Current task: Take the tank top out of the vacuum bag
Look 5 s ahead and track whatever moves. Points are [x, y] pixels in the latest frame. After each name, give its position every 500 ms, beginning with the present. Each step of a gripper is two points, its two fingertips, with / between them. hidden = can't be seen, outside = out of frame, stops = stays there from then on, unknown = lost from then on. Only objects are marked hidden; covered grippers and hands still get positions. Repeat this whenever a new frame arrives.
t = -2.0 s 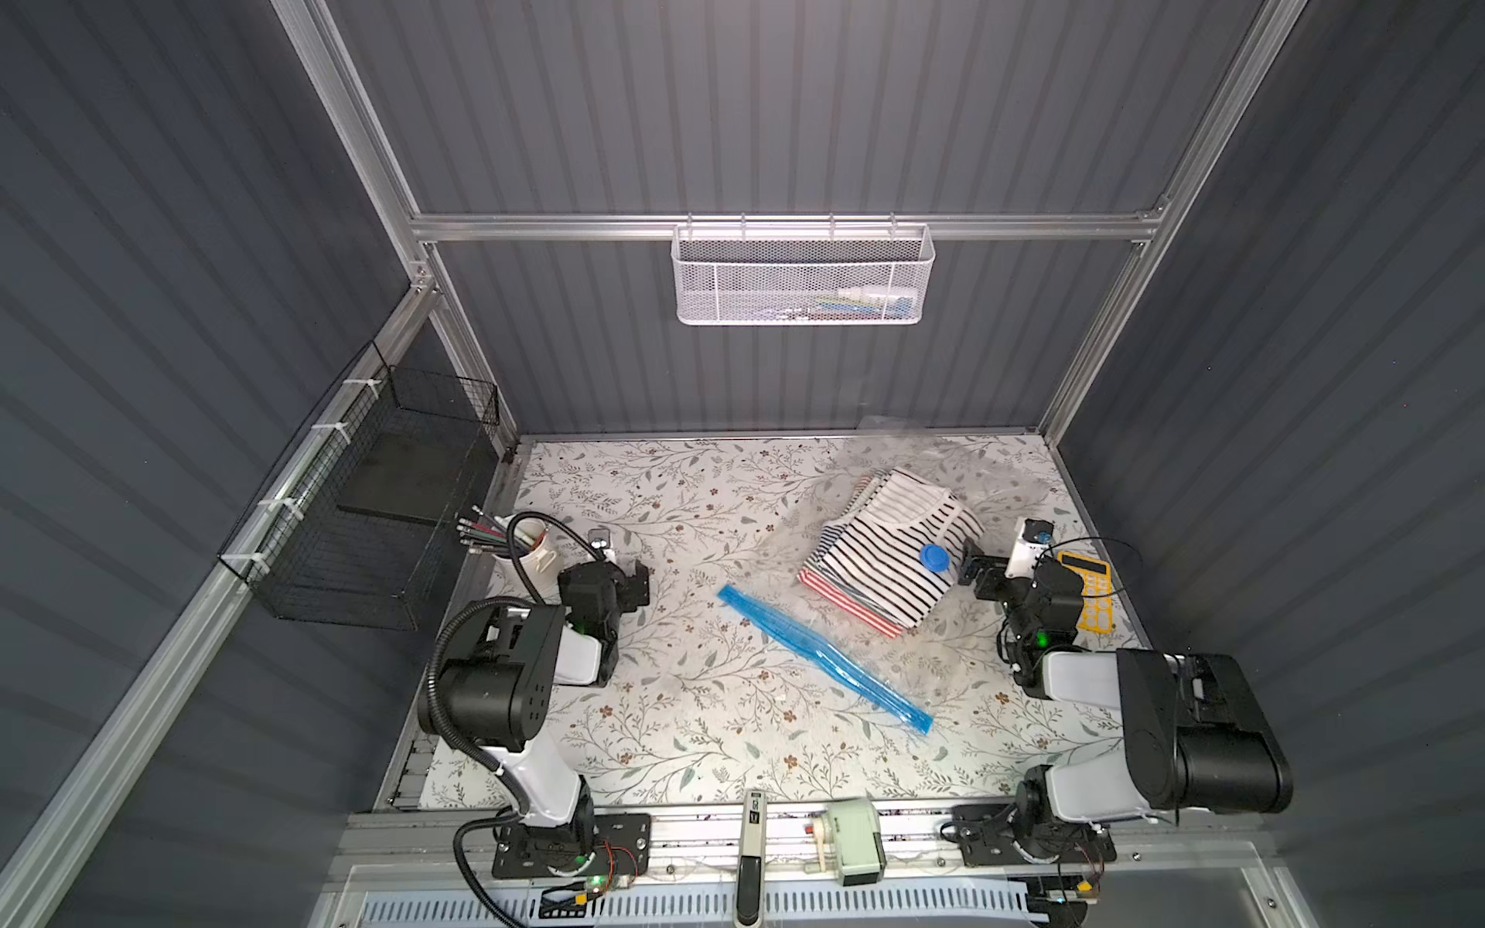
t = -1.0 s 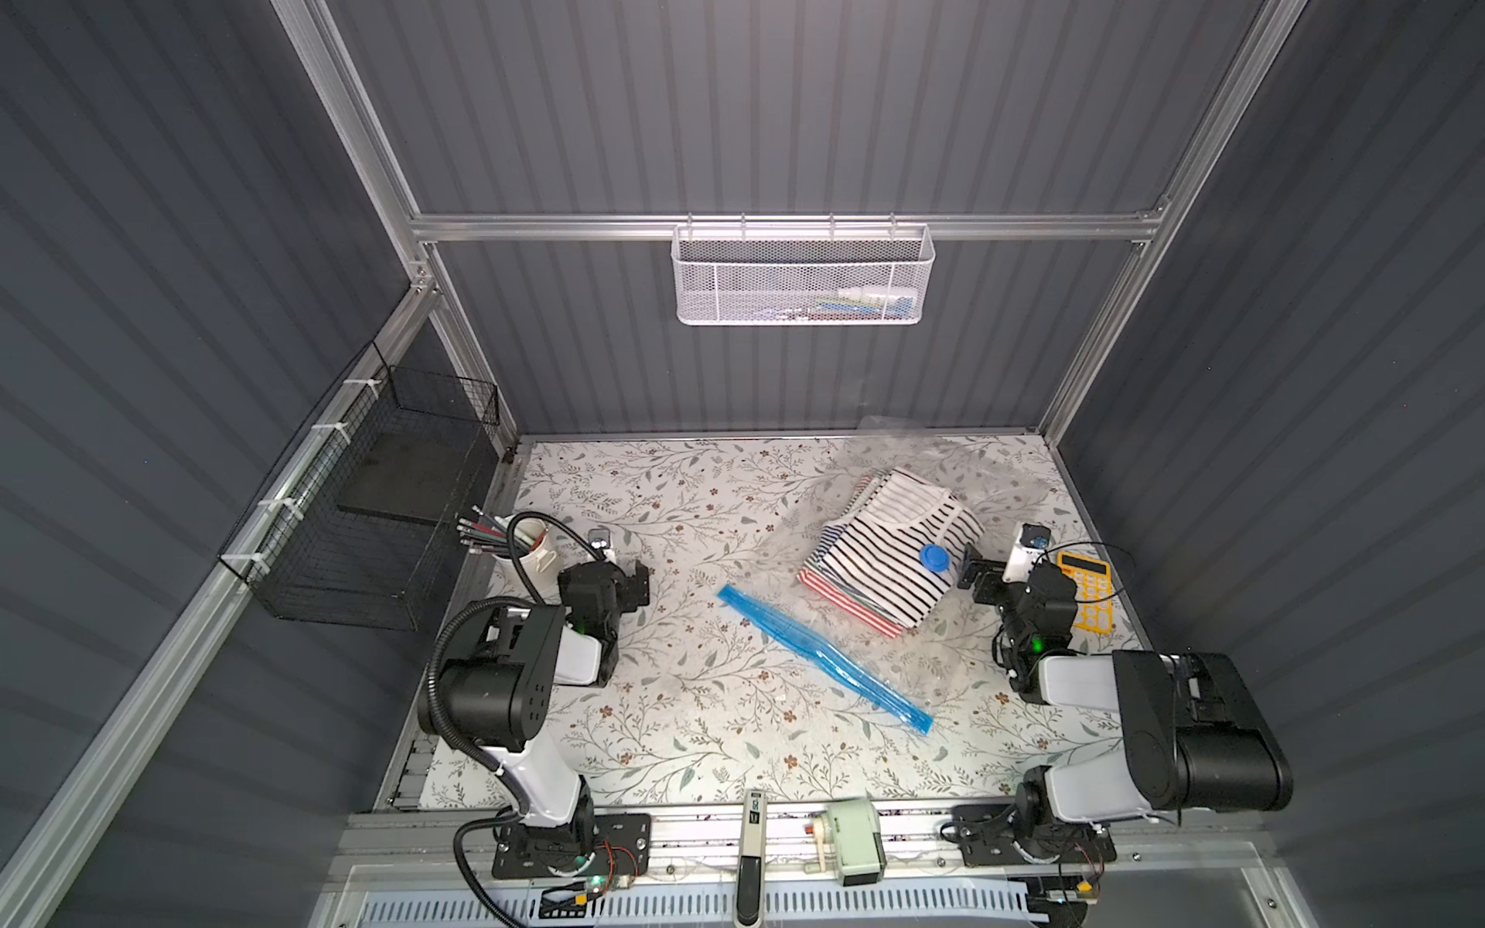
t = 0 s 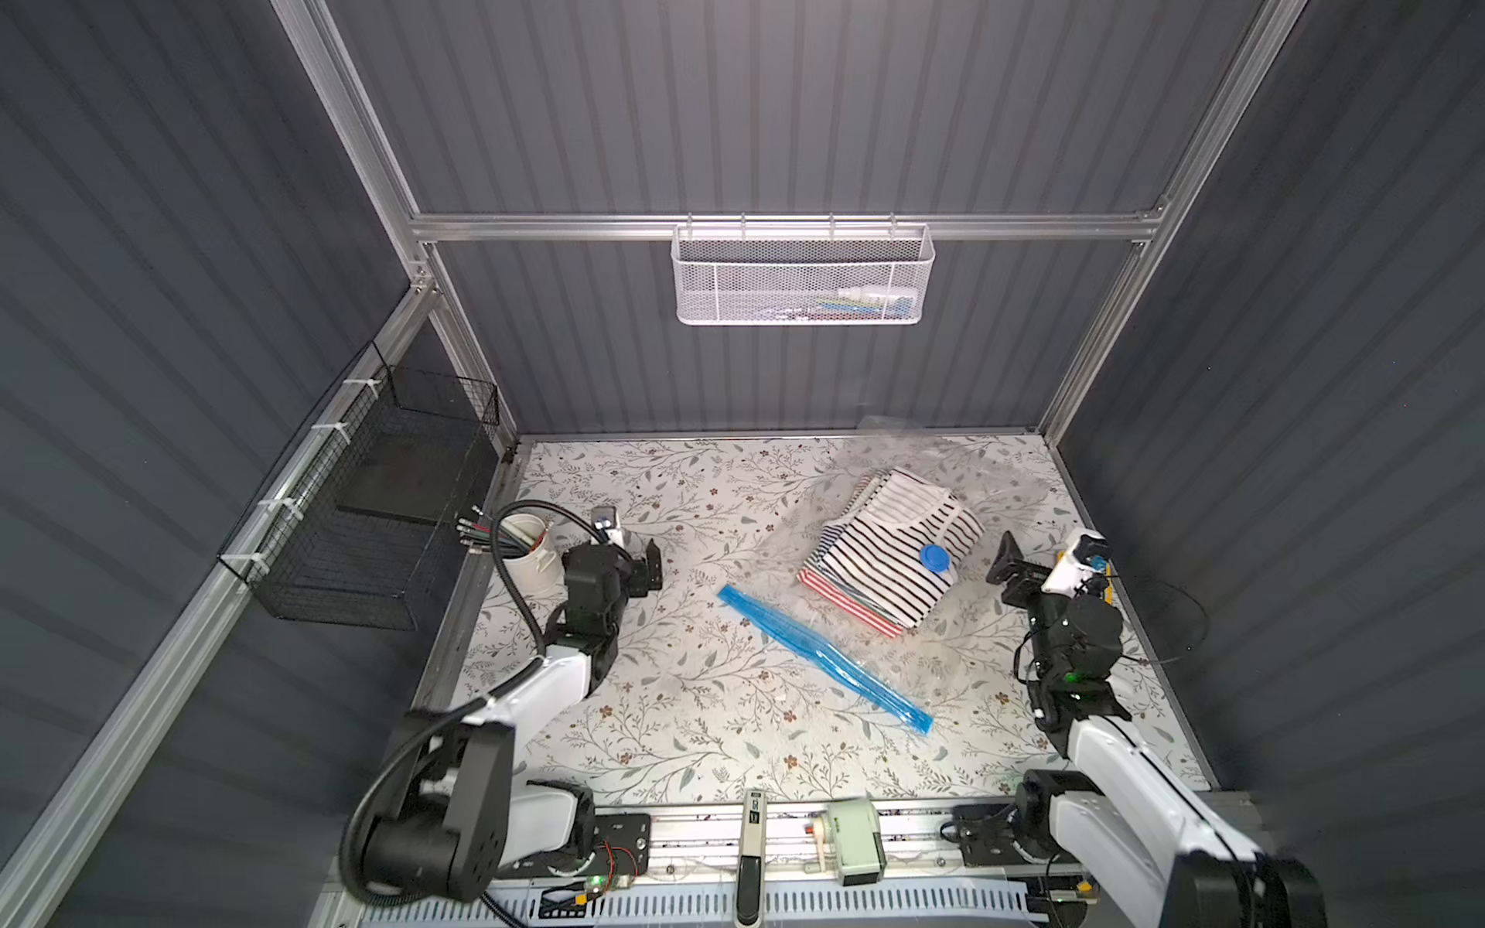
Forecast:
clear vacuum bag with blue zip: [893, 571] [893, 571] [893, 571] [893, 571] [893, 571] [897, 568] [903, 564] [904, 563] [900, 560] [889, 553] [879, 541]
robot's left gripper: [593, 545]/[650, 544] [685, 613]/[719, 606] [743, 676]/[765, 656] [771, 645]/[786, 626] [786, 640]/[798, 625] [795, 607]/[796, 607] [799, 599]/[799, 599] [803, 594]/[803, 594] [787, 600]/[802, 586] [716, 585]/[760, 563] [657, 609]/[710, 594]
robot's right gripper: [1008, 536]/[1068, 550] [905, 590]/[959, 584] [859, 652]/[908, 634] [842, 661]/[890, 638] [834, 657]/[882, 633] [827, 653]/[874, 624] [804, 640]/[848, 610] [819, 636]/[846, 618] [827, 618]/[828, 618] [819, 612]/[819, 612] [788, 569]/[788, 569]

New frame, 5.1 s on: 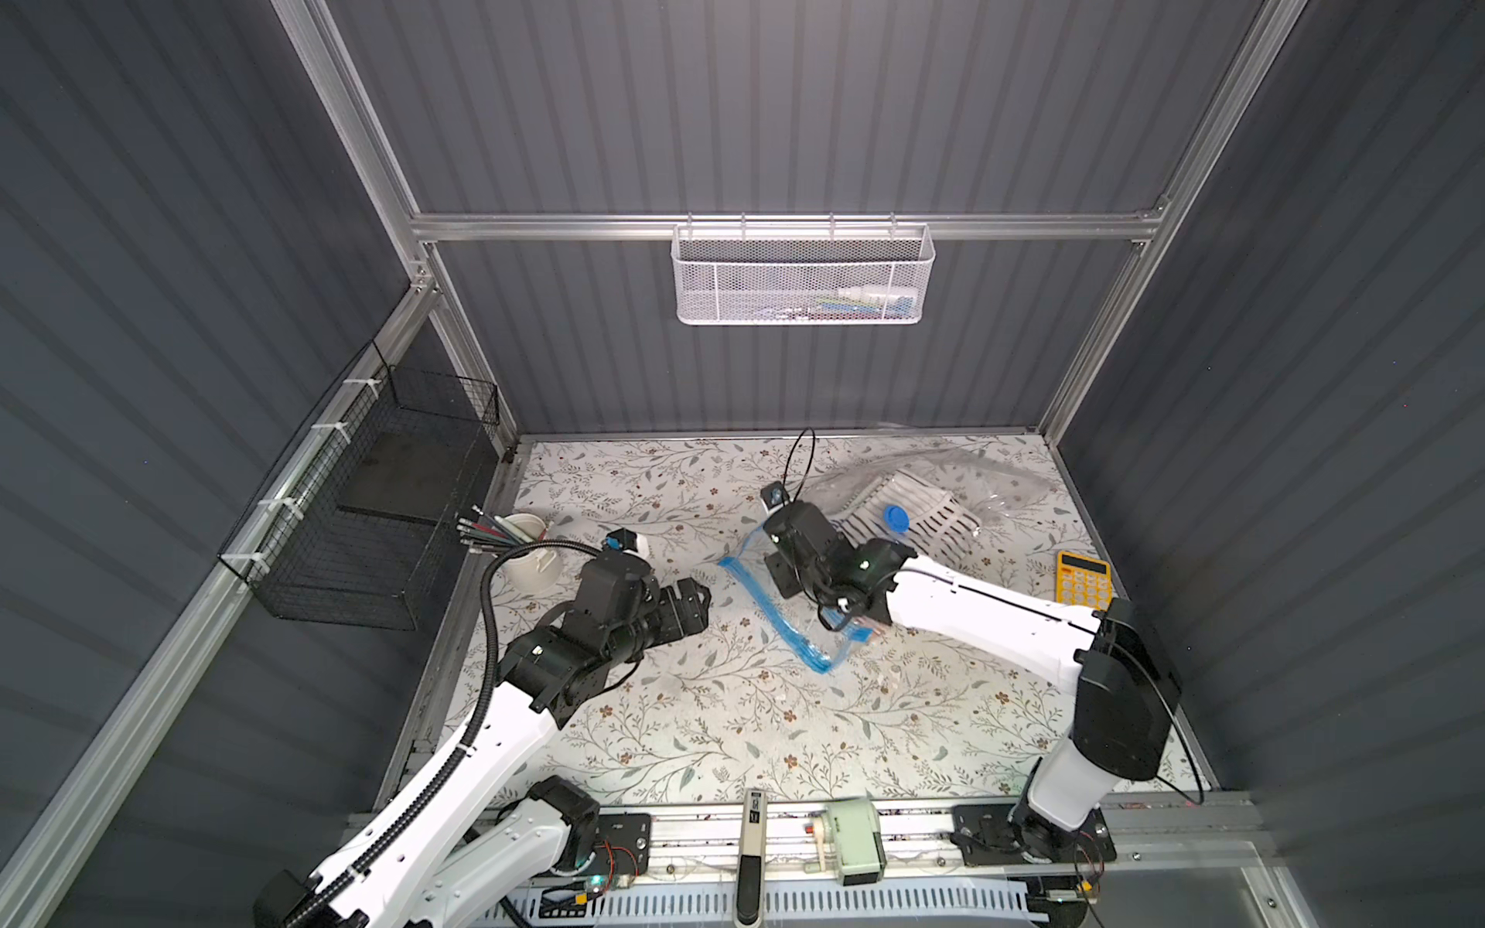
robot's left gripper: [656, 610]/[709, 595] [704, 623]/[740, 610] [760, 603]/[776, 595] [787, 615]/[800, 607] [807, 608]/[818, 602] [822, 605]/[832, 600] [817, 589]/[834, 578] [822, 585]/[832, 576] stops
robot's right gripper: [784, 545]/[784, 545] [810, 555]/[810, 555] [809, 565]/[809, 565] [806, 548]/[806, 548] [798, 538]/[798, 538] [792, 541]/[792, 541] [800, 557]/[800, 557] stops

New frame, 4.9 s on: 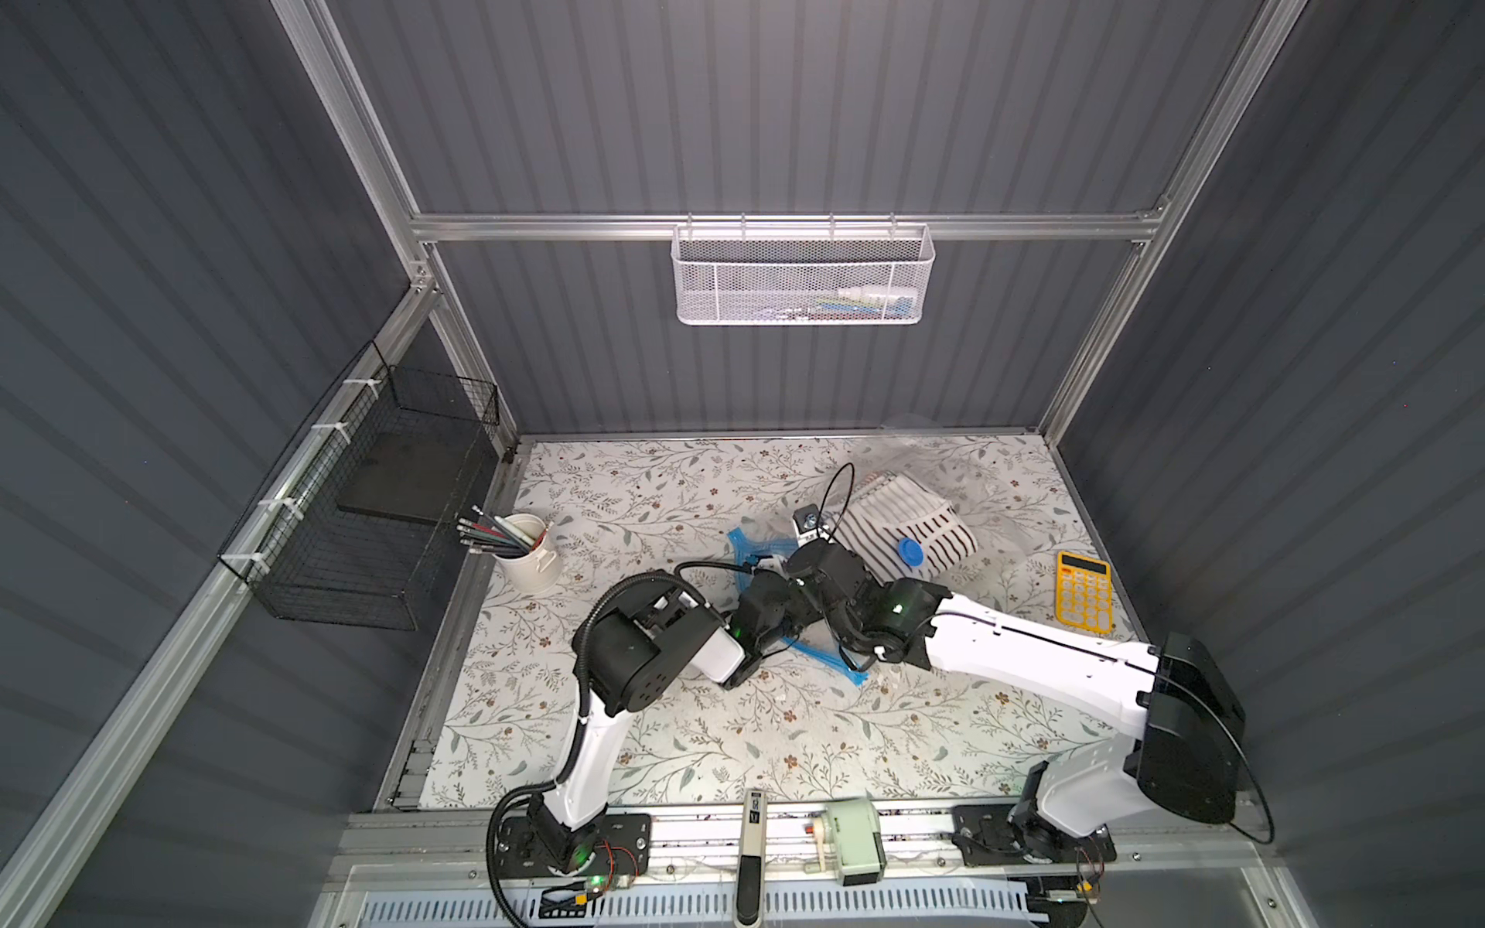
robot's left gripper: [832, 586]/[841, 575] [831, 588]/[839, 576] [837, 577]/[845, 565] [835, 581]/[844, 569] [831, 585]/[841, 572] [833, 581]/[843, 568] [838, 576]/[847, 562] [832, 583]/[842, 566] [834, 578]/[843, 562] [843, 571]/[844, 570] [849, 553]/[850, 552]
robot's right gripper: [807, 564]/[807, 564] [808, 563]/[809, 563] [810, 563]/[810, 563] [816, 562]/[816, 562] [816, 563]/[817, 563] [817, 563]/[817, 563] [818, 562]/[818, 562] [819, 562]/[819, 562] [821, 564]/[821, 564] [822, 563]/[823, 563] [840, 549]/[840, 549]

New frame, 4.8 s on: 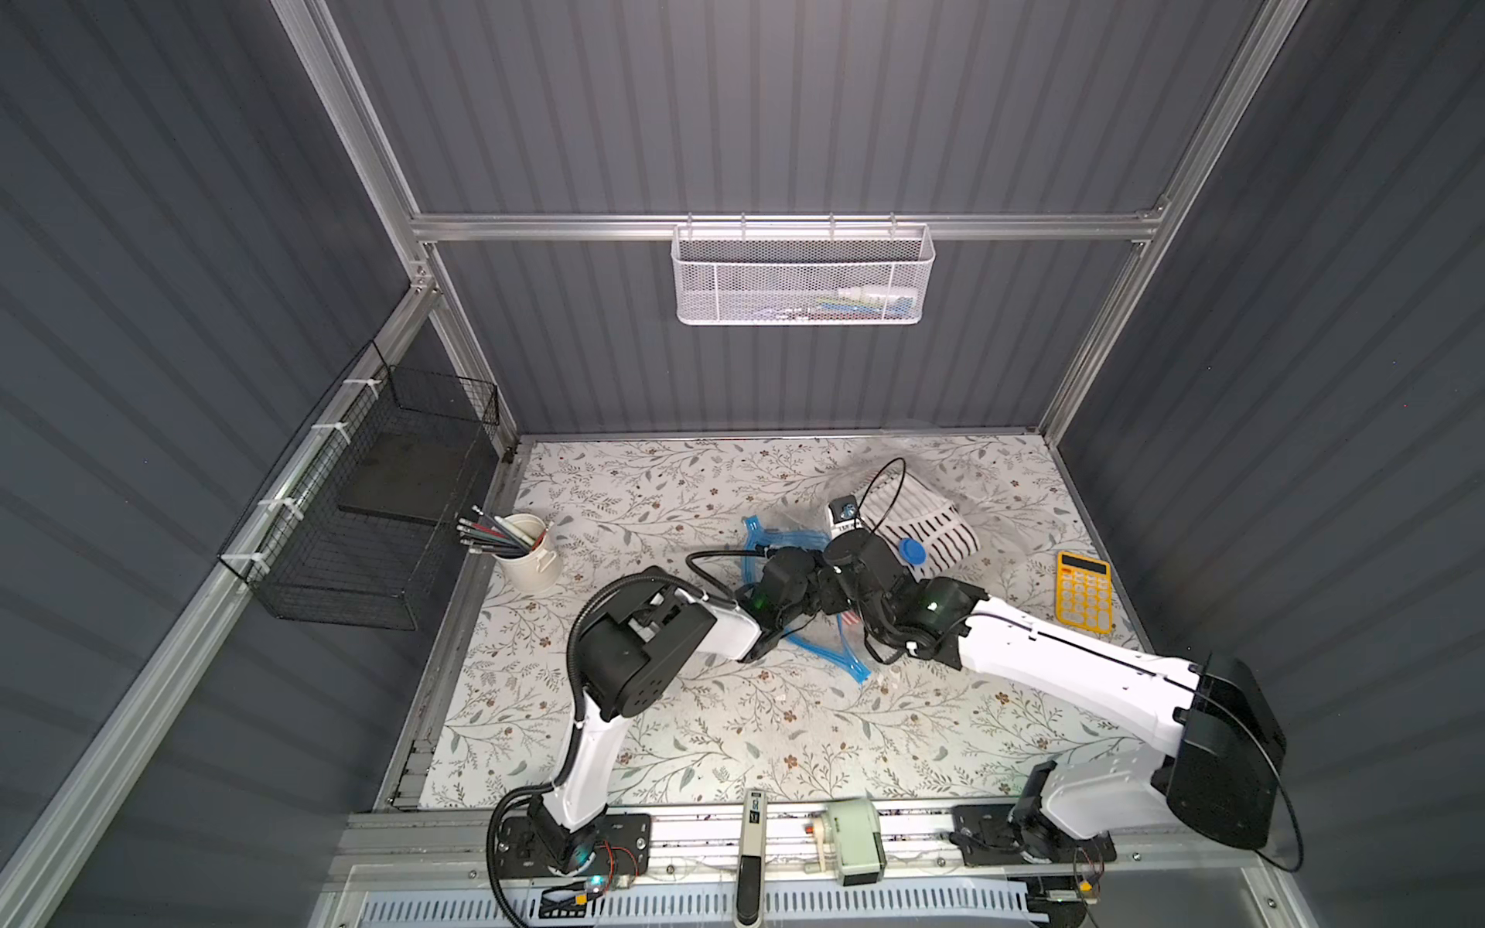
black-and-white striped tank top: [891, 541] [877, 548] [876, 548] [876, 548] [880, 548] [885, 546] [888, 545] [875, 554] [852, 571] [833, 587] [836, 587]
robot's left gripper: [846, 562]/[846, 561] [838, 575]/[839, 574] [833, 586]/[844, 571] [837, 588]/[848, 572] [851, 576]/[861, 562] [861, 577]/[872, 562] [870, 567]/[872, 564] [870, 549]/[871, 548] [833, 582]/[835, 581] [813, 611]/[826, 597] [821, 612]/[836, 595]
robot's right gripper: [831, 556]/[831, 556] [842, 548]/[842, 548] [844, 547]/[845, 547] [847, 548]/[847, 548] [854, 547]/[854, 547] [861, 548]/[862, 548] [865, 552]/[865, 552] [872, 545]/[872, 545] stops

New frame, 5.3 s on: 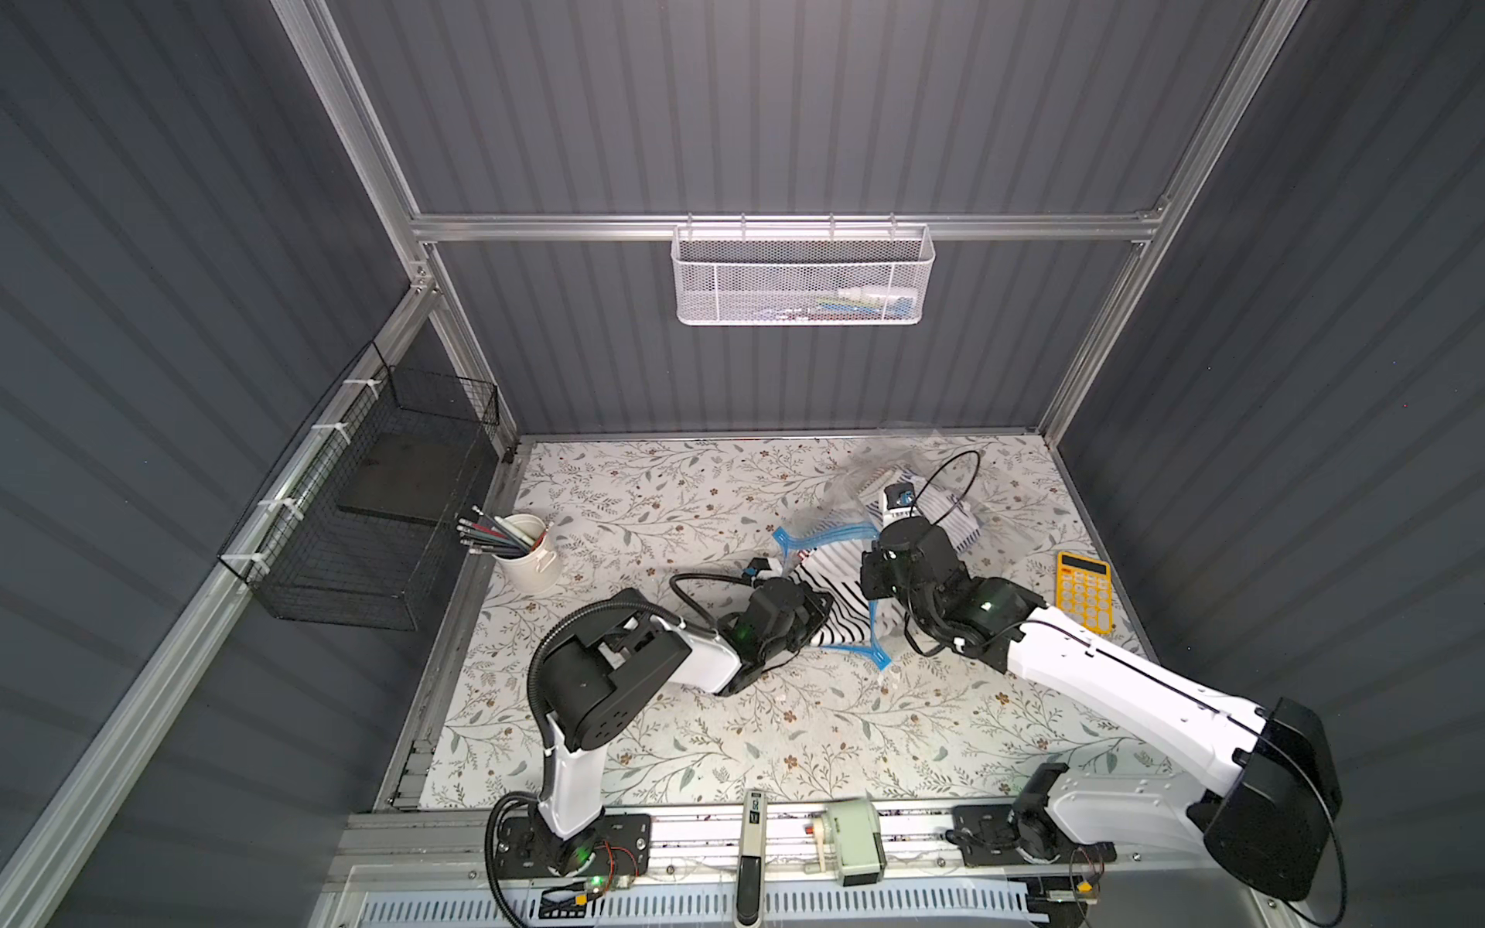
black-and-white striped tank top: [838, 587] [837, 590] [828, 592] [787, 591] [745, 590] [721, 577] [701, 545] [678, 521] [678, 497] [667, 478] [649, 442]
robot's left gripper: [832, 599]/[833, 598] [844, 574]/[845, 573] [829, 558]/[830, 557] [777, 559]/[777, 557] [731, 547]/[732, 545] [703, 523]/[704, 522] [683, 503]/[684, 501] [677, 489]/[678, 487] [674, 455]/[675, 454] [663, 438]/[664, 436] [638, 403]/[639, 401]
robot's right gripper: [874, 542]/[875, 542] [880, 542]/[880, 542] [885, 541]/[885, 541] [888, 544]/[888, 544] [896, 558]/[896, 558] [893, 568]/[894, 568] [891, 574]/[891, 574] [888, 575]/[888, 575] [882, 570]/[882, 570] [878, 570]/[878, 570] [866, 573]/[866, 573]

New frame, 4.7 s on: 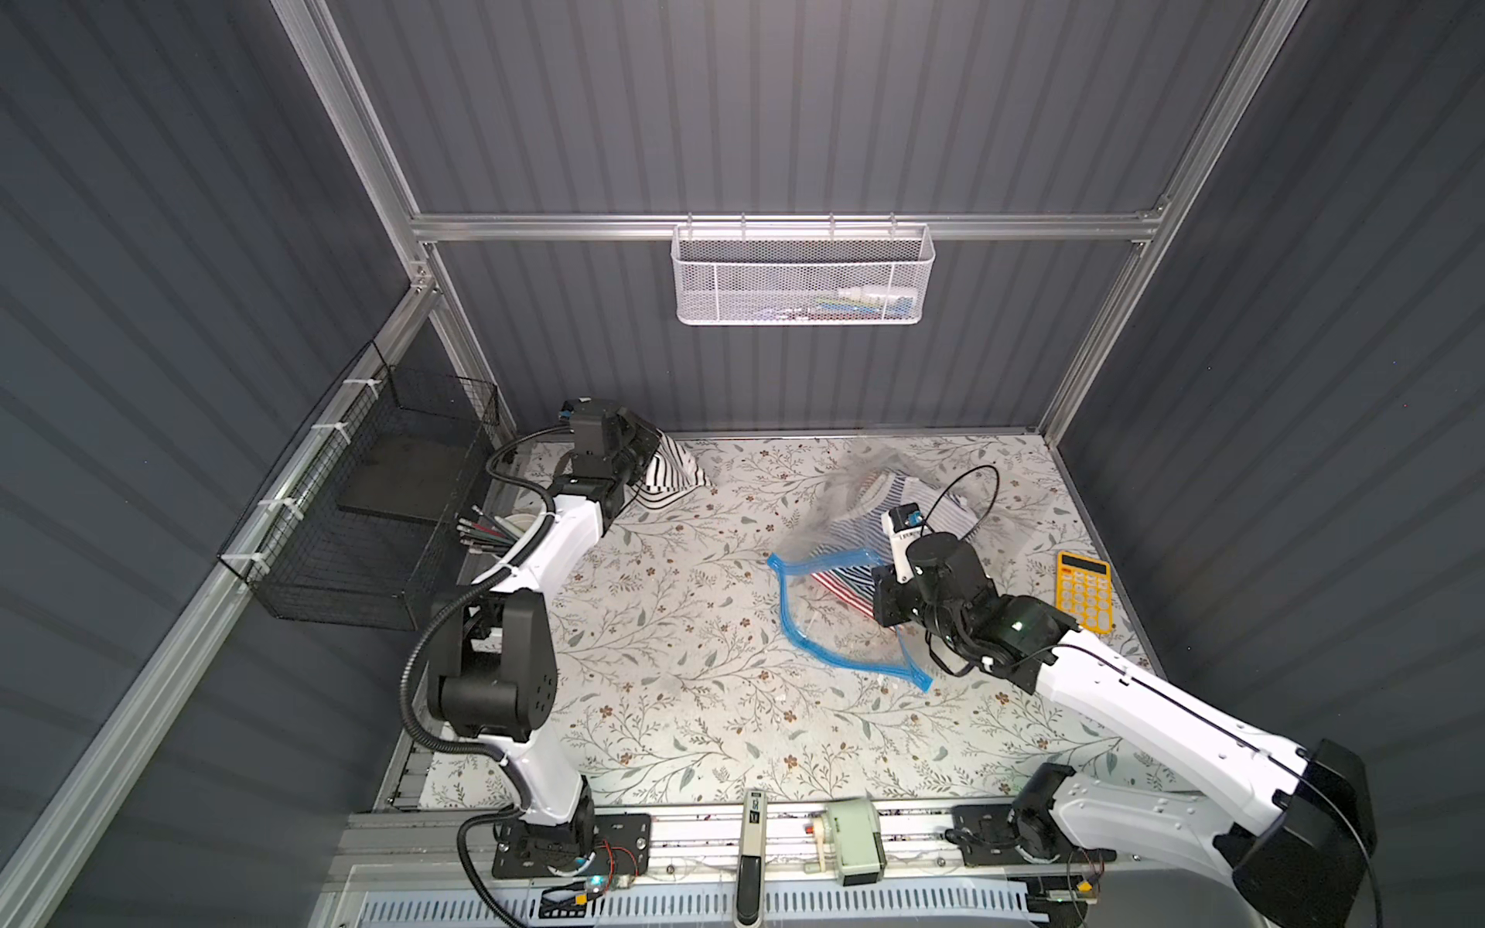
black-and-white striped tank top: [661, 471] [640, 422] [645, 451] [650, 480] [654, 504] [655, 508] [656, 513] [655, 516] stops
robot's left gripper: [651, 428]/[651, 426] [633, 382]/[634, 381] [638, 457]/[639, 455] [629, 494]/[629, 493] [632, 518]/[632, 516] [633, 532]/[635, 525] [638, 557]/[643, 541] [638, 564]/[644, 541] [642, 574]/[649, 549] [640, 593]/[649, 568] [632, 573]/[646, 549]

